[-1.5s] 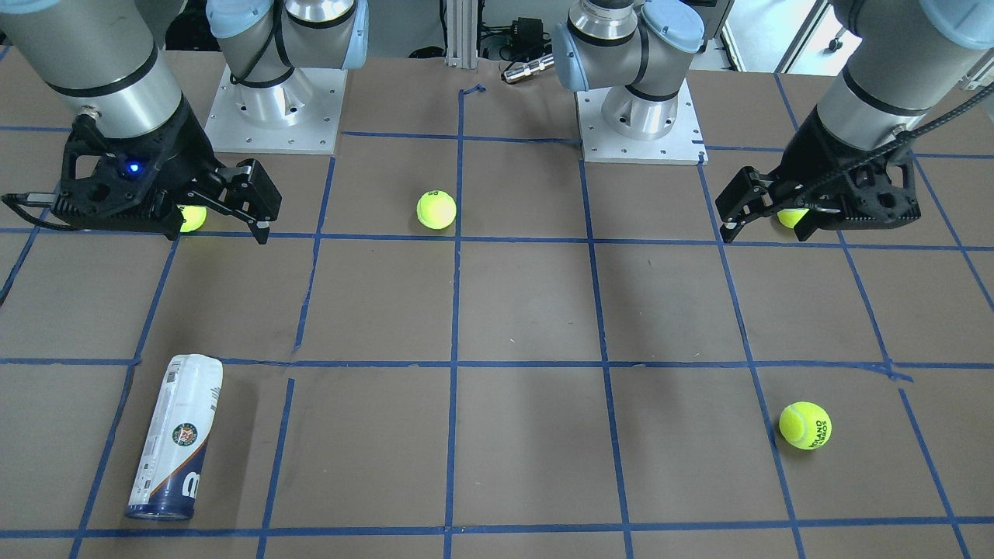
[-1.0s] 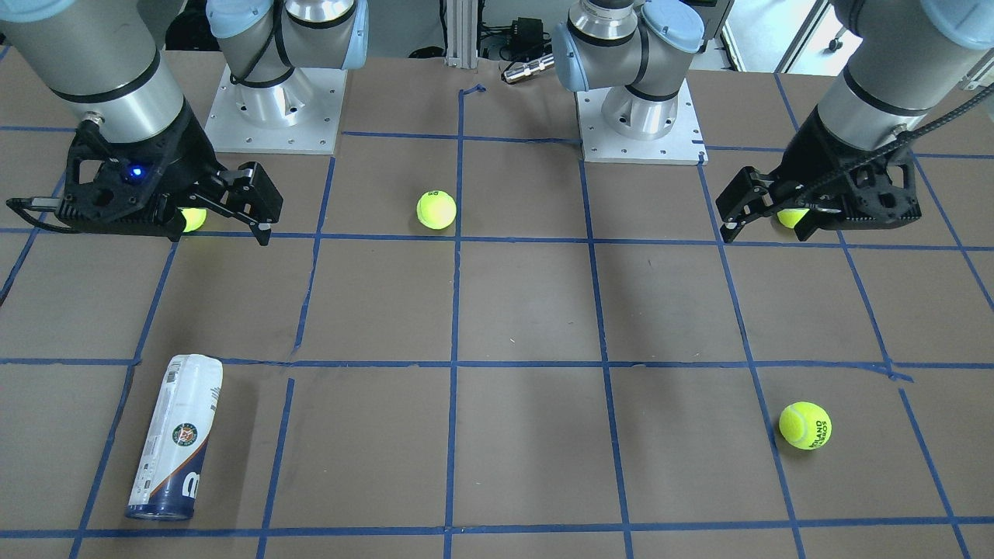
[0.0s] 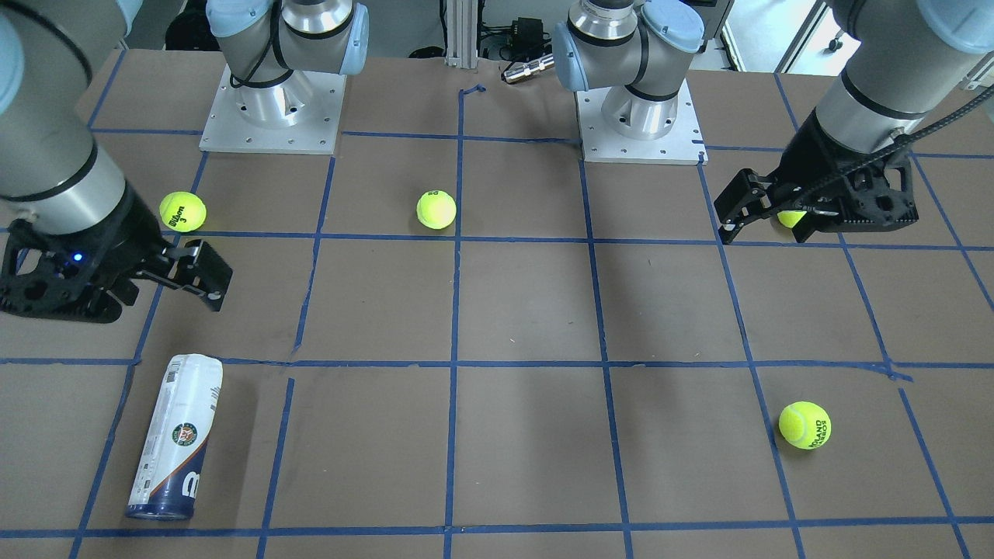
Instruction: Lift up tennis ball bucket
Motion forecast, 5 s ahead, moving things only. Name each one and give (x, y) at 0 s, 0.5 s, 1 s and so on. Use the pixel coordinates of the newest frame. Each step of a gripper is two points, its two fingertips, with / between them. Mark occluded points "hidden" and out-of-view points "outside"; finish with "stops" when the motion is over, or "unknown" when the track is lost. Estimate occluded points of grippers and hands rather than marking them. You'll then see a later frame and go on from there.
white and blue tennis ball can: (176, 436) (176, 436) (176, 436) (176, 436) (178, 436) (179, 437) (180, 439) (216, 439) (269, 438) (322, 438) (375, 413)
robot's left gripper: (792, 239)/(725, 241) (795, 228)/(726, 230) (787, 209)/(718, 209) (781, 204)/(712, 204) (778, 206)/(709, 207) (742, 208)/(671, 203) (709, 204)/(637, 195) (713, 204)/(641, 195) (713, 205)/(642, 196) (740, 208)/(669, 203) (774, 209)/(704, 208)
robot's right gripper: (219, 303)/(140, 298) (182, 395)/(109, 393) (200, 428)/(132, 426) (214, 440)/(150, 440) (225, 433)/(164, 432) (227, 436)/(166, 435) (222, 440)/(167, 440) (214, 441)/(176, 443) (274, 430)/(238, 440) (335, 417)/(303, 445) (397, 394)/(380, 429)

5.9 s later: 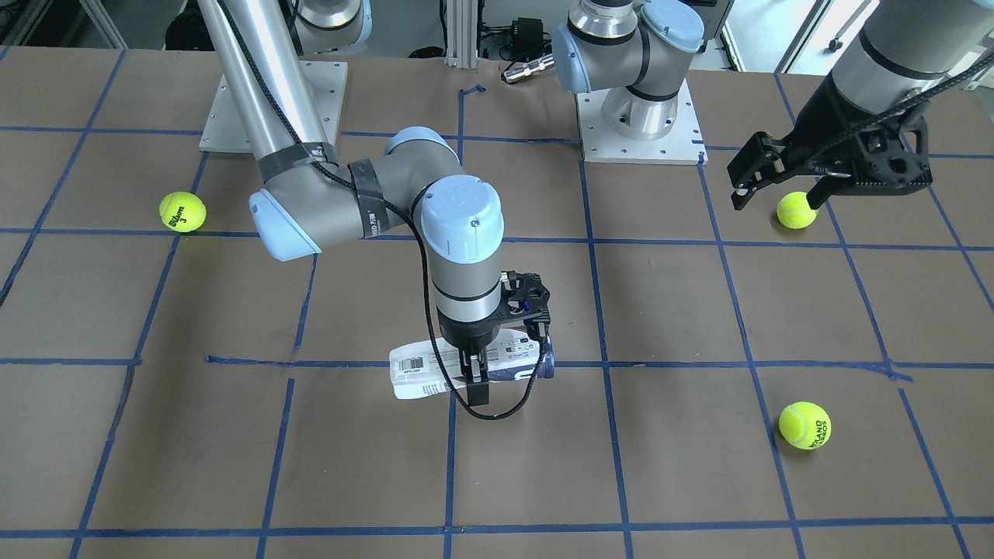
white and blue tennis ball can: (471, 363) (488, 363) (503, 364) (506, 366) (508, 369) stops
robot's left gripper: (806, 205)/(737, 206) (807, 204)/(738, 205) (802, 204)/(734, 204) (799, 204)/(731, 204) (795, 205)/(728, 205) (795, 205)/(727, 205) (795, 205)/(727, 204) (792, 207)/(725, 206) (779, 220)/(713, 213) (718, 276)/(662, 257) (669, 340)/(622, 321)
robot's right gripper: (472, 359)/(476, 388) (492, 356)/(496, 385) (503, 358)/(508, 386) (506, 360)/(511, 388) (506, 360)/(511, 390) (506, 352)/(513, 396) (510, 348)/(514, 394) (478, 330)/(469, 382) (378, 325)/(342, 386) (332, 289)/(275, 344) (298, 192)/(220, 229)

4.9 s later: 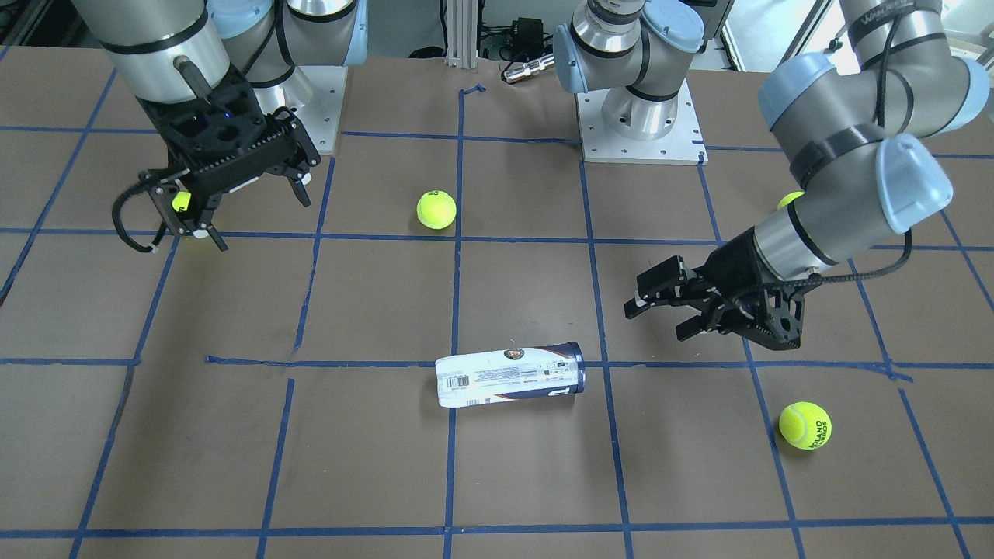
white and blue tennis ball can: (509, 374) (509, 374) (509, 374) (509, 374) (509, 376) (508, 378) (538, 393) (570, 403) (600, 410) stops
robot's left gripper: (673, 334)/(626, 315) (630, 368)/(590, 360) (598, 372)/(559, 369) (579, 365)/(539, 361) (569, 364)/(536, 361) (558, 366)/(546, 366) (584, 384)/(573, 385) (612, 391)/(612, 391) (617, 396)/(617, 396) (588, 394)/(588, 394) (579, 391)/(561, 392)
robot's right gripper: (302, 200)/(226, 240) (280, 170)/(193, 192) (254, 172)/(163, 183) (244, 169)/(153, 171) (236, 165)/(145, 158) (239, 163)/(150, 155) stops

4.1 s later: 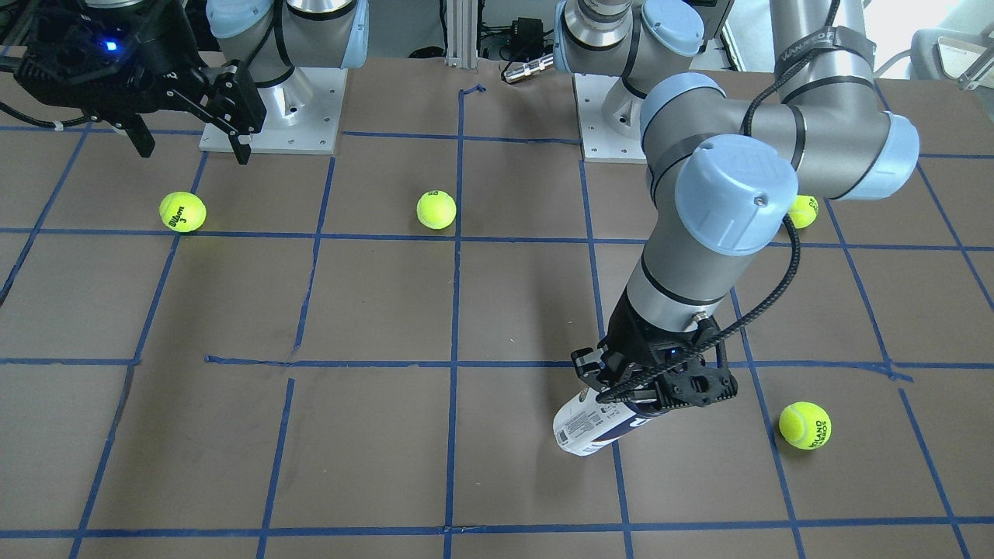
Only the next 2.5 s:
robot's left gripper: (610, 396)/(610, 396) (581, 393)/(581, 393) (583, 389)/(551, 391) (620, 354)/(544, 358) (738, 289)/(656, 291) (774, 255)/(698, 259)

